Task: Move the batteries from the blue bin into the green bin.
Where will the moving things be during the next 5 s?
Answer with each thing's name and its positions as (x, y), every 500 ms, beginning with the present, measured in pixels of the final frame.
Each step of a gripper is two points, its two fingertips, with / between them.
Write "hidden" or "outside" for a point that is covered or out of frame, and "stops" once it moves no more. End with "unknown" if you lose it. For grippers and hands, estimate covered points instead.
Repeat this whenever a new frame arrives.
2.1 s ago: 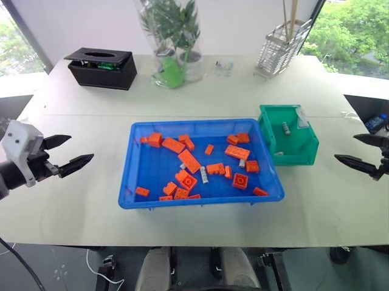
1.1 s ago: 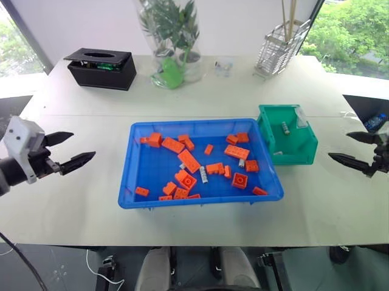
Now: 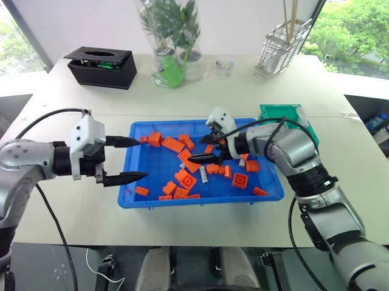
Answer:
grey battery: (187, 162) (187, 162) (187, 162) (185, 163) (182, 163) (183, 162) (245, 130) hidden hidden hidden hidden
grey battery: (204, 175) (204, 175) (204, 175) (204, 175) (204, 175) (204, 175) (204, 175) (204, 175) (204, 175) (204, 174) (215, 146)
long orange brick: (189, 161) (187, 160) (176, 162) (145, 175) (149, 182) stops
left gripper: (141, 143)/(148, 174) (140, 141)/(149, 172) (141, 138)/(150, 168) (142, 135)/(151, 165) (142, 134)/(152, 164) (143, 134)/(153, 164) (154, 135)/(163, 165) (161, 135)/(170, 164) (163, 135)/(171, 164) stops
right gripper: (198, 141)/(187, 159) (196, 150)/(188, 162) (182, 154)/(177, 164) (158, 151)/(152, 163) (190, 153)/(184, 163) (188, 155)/(184, 166) (248, 128)/(243, 134) (265, 123)/(262, 134) (227, 145)/(228, 166) (204, 159)/(208, 185) (215, 136)/(215, 156)

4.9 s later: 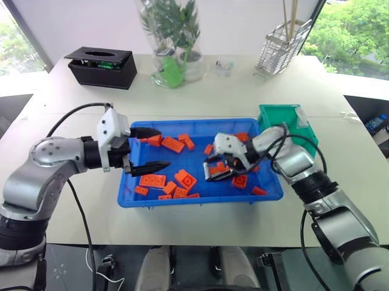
grey battery: (207, 171) (242, 128) (272, 139) hidden hidden hidden hidden hidden hidden hidden hidden
grey battery: hidden (242, 161) (242, 161) (242, 161) (242, 161) (242, 161) (242, 161) (242, 162) (243, 165) (245, 168) (247, 171)
long orange brick: hidden (237, 152) (237, 152) (237, 152) (236, 153) (202, 147) (184, 162) stops
left gripper: (162, 133)/(171, 162) (169, 130)/(176, 161) (174, 128)/(181, 159) (175, 131)/(182, 160) (175, 132)/(182, 162) (173, 144)/(178, 175) (177, 145)/(181, 176) (179, 145)/(182, 176) (179, 142)/(182, 174) stops
right gripper: (204, 161)/(207, 181) (237, 110)/(231, 130) (257, 108)/(245, 128) (243, 135)/(231, 150) (236, 146)/(229, 155) (209, 137)/(202, 148) (222, 139)/(217, 158) (240, 147)/(239, 165) (241, 152)/(241, 171) (245, 154)/(244, 168) (249, 153)/(247, 167)

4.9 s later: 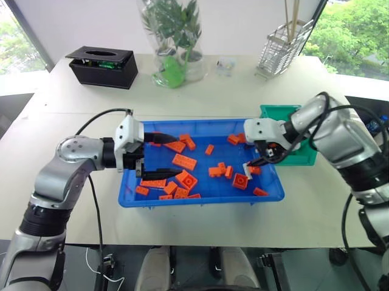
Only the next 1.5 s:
right gripper: (250, 152)/(246, 165) (247, 157)/(250, 176) (244, 160)/(249, 179) (239, 158)/(243, 176)

